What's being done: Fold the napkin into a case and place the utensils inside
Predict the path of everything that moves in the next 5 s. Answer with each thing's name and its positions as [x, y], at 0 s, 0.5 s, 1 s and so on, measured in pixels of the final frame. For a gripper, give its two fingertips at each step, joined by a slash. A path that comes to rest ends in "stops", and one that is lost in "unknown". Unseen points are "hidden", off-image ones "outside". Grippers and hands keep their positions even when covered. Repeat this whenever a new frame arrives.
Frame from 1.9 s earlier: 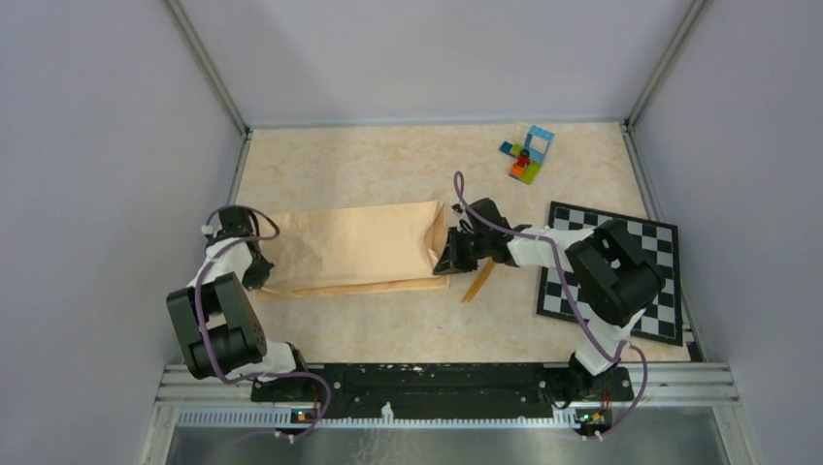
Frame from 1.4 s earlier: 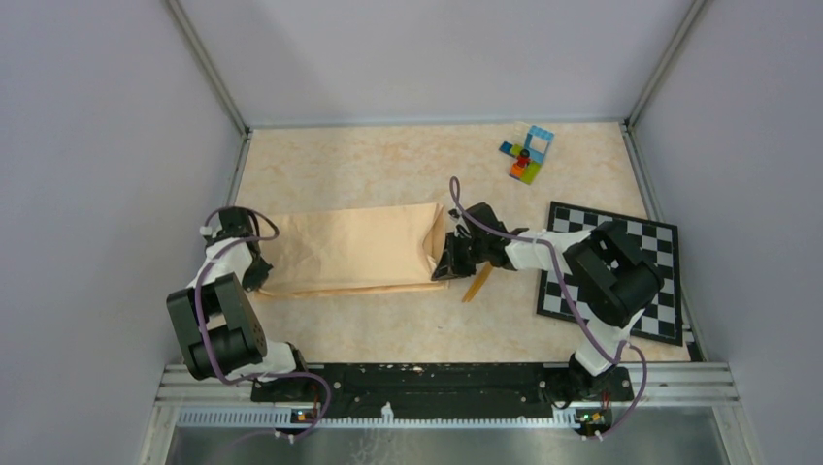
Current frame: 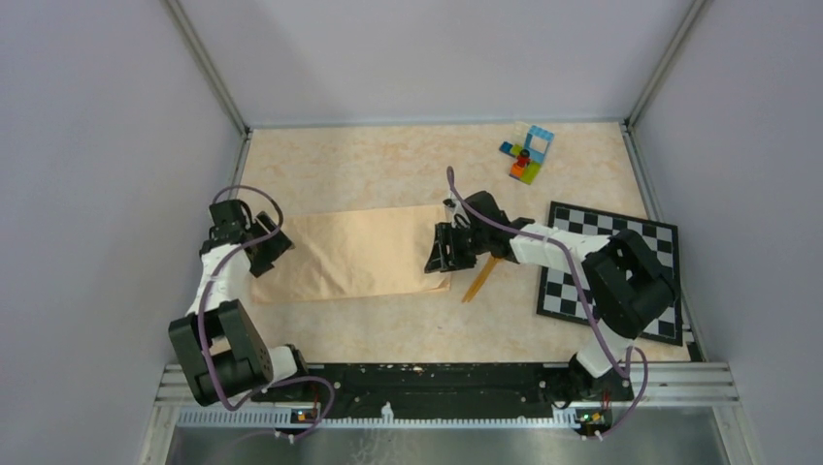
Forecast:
peach cloth napkin: [352, 254] [352, 254] [352, 254] [352, 254] [353, 254] [355, 254] [363, 254] [368, 250] [369, 248] [372, 245] [381, 243]
robot's left gripper: [273, 264]/[292, 246] [278, 277]/[297, 259] [276, 279]/[295, 261] [273, 279]/[292, 261] [273, 248]/[295, 229] [291, 236]/[308, 218] [290, 229]/[305, 211] [277, 240]/[292, 220] [271, 236]/[290, 216] [278, 289]/[298, 262] [272, 287]/[291, 258]
robot's right gripper: [427, 269]/[440, 268] [432, 275]/[446, 274] [440, 271]/[453, 272] [438, 268]/[449, 270] [419, 270]/[430, 271] [432, 264]/[444, 266] [407, 207]/[419, 208] [415, 197]/[425, 201] [429, 192]/[441, 195] [428, 236]/[438, 239] [443, 233]/[454, 236]

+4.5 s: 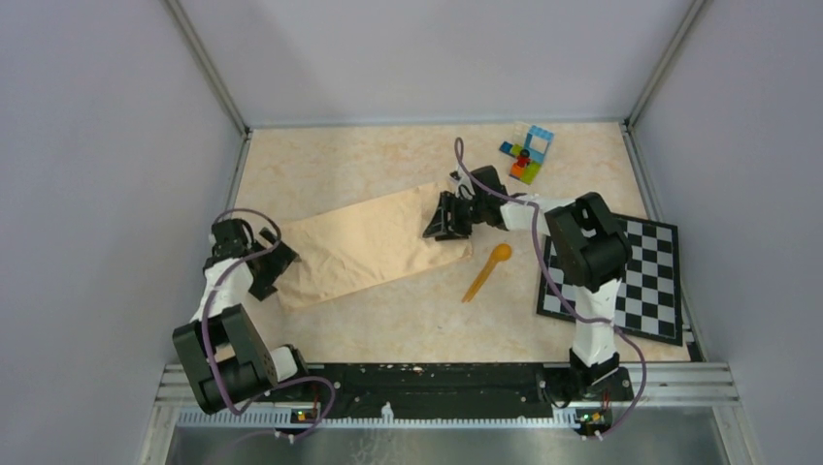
peach cloth napkin: [372, 245] [380, 243] [385, 243] [387, 244] [385, 246] [384, 247] [382, 248] [382, 247] [407, 238] [406, 239] [384, 250]
robot's left gripper: [277, 287]/[298, 260] [271, 290]/[290, 260] [308, 289]/[327, 262] [303, 304]/[323, 275] [301, 296]/[323, 270] [298, 282]/[323, 259] stops
robot's right gripper: [425, 235]/[436, 238] [443, 233]/[454, 237] [442, 230]/[453, 234] [456, 235]/[468, 238] [460, 214]/[476, 213] [464, 216]/[479, 211] [458, 222]/[473, 217] [458, 214]/[458, 214] [487, 202]/[487, 202] [466, 206]/[466, 206] [404, 238]/[405, 238]

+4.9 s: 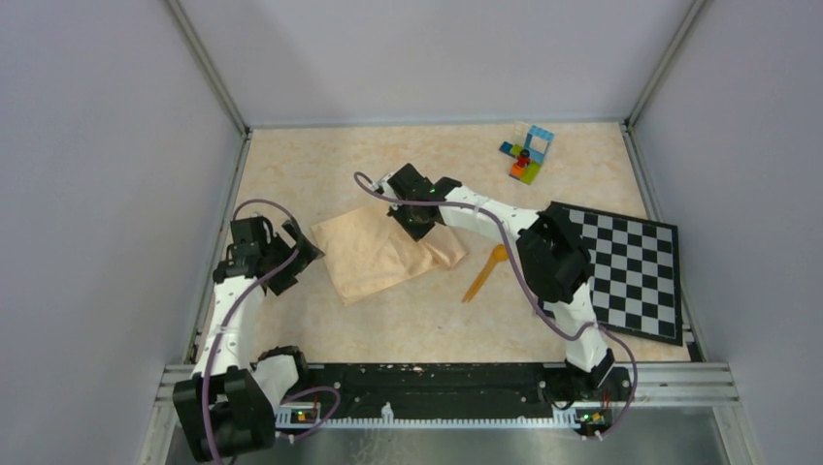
robot's left gripper: [298, 278]/[322, 254] [311, 288]/[327, 267] [312, 286]/[324, 268] [307, 283]/[319, 265] [295, 274]/[309, 257] [294, 276]/[308, 259] [297, 276]/[312, 259] [305, 253]/[314, 244] [314, 223]/[321, 218] [315, 227]/[324, 221] [320, 233]/[325, 229]
robot's right gripper: [414, 235]/[415, 235] [377, 238]/[377, 238] [361, 247]/[361, 247] [354, 251]/[354, 251] [351, 252]/[352, 252] [342, 256]/[357, 247] [361, 217]/[376, 215] [363, 245]/[367, 244] [381, 257]/[383, 256] stops

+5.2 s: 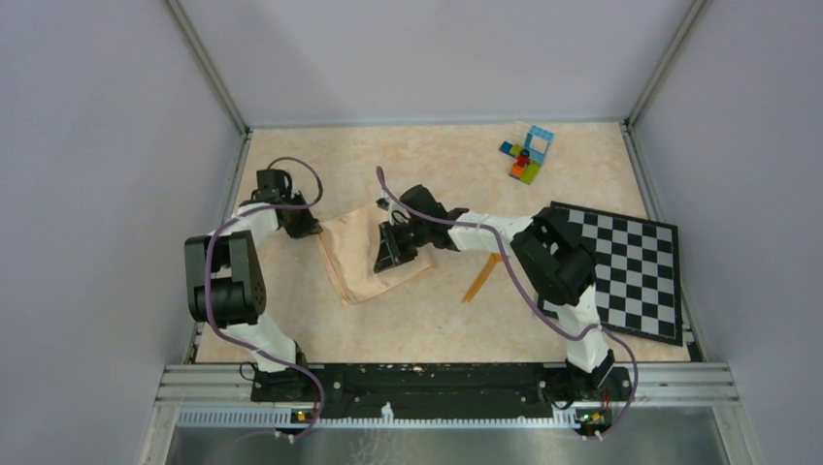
peach cloth napkin: [373, 249] [372, 249] [370, 249] [370, 249] [370, 249] [370, 249] [369, 249] [366, 250] [361, 253] [356, 257] [356, 258]
robot's left gripper: [321, 230]/[321, 230] [315, 233]/[315, 233] [313, 233]/[313, 233] [313, 234]/[313, 234] [313, 234]/[313, 234] [312, 234]/[312, 234] [312, 233]/[312, 233] [309, 231]/[309, 231] [305, 234]/[305, 234] [286, 241]/[298, 235] [293, 238]/[308, 229]
robot's right gripper: [375, 271]/[377, 270] [363, 284]/[365, 284] [355, 306]/[363, 292] [355, 303]/[359, 287] [350, 305]/[353, 292] [346, 307]/[348, 295] [346, 297]/[347, 297] [341, 293]/[341, 293] [337, 297]/[337, 296] [322, 316]/[327, 303] [388, 249]/[392, 249]

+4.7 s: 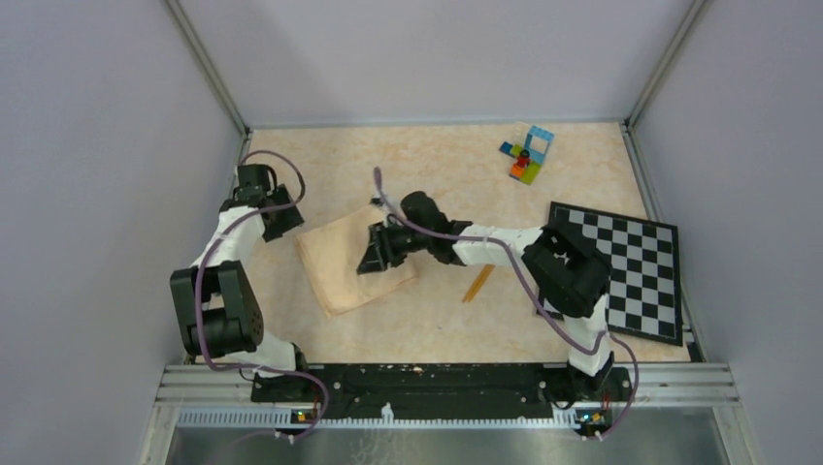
robot's left gripper: [283, 233]/[300, 224] [296, 249]/[305, 244] [292, 248]/[296, 246] [287, 244]/[297, 238] [313, 246]/[313, 246] [302, 245]/[302, 245] [298, 244]/[298, 244] [298, 243]/[298, 243] [306, 229]/[311, 224] [368, 220]/[368, 220] [367, 218]/[367, 218]
robot's right gripper: [358, 270]/[365, 266] [392, 258]/[395, 258] [403, 276]/[406, 277] [397, 269]/[400, 269] [395, 268]/[398, 268] [357, 218]/[366, 220] [349, 208]/[361, 212] [362, 192]/[375, 200] [394, 208]/[409, 213] [382, 259]/[392, 261] [408, 273]/[419, 273]

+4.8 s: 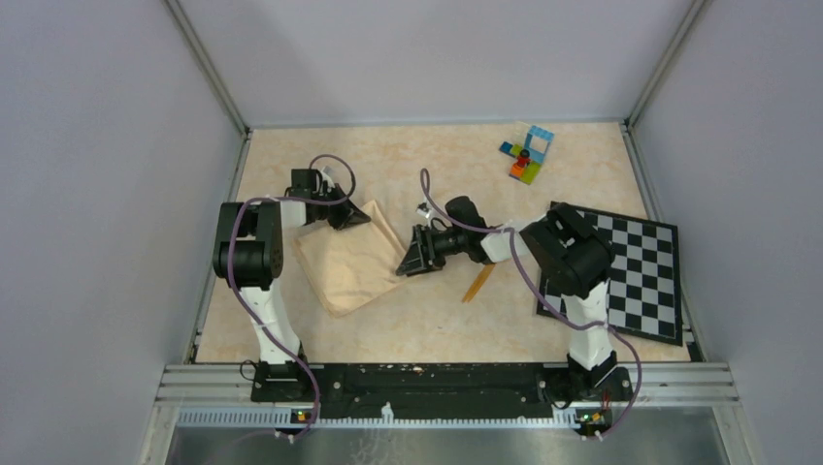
peach cloth napkin: [352, 258] [369, 252] [386, 245] [406, 236] [413, 230] stops
robot's left gripper: [368, 218]/[368, 218] [344, 195]/[354, 189] [334, 227]/[348, 222] [341, 250]/[354, 243] [374, 271]/[386, 265] [380, 274]/[391, 268] [384, 272]/[388, 269] stops
robot's right gripper: [398, 272]/[408, 273] [405, 276]/[411, 274] [396, 283]/[397, 283] [434, 226]/[435, 226] [452, 232]/[466, 232] [473, 242]/[482, 245] [473, 239]/[478, 240] stops

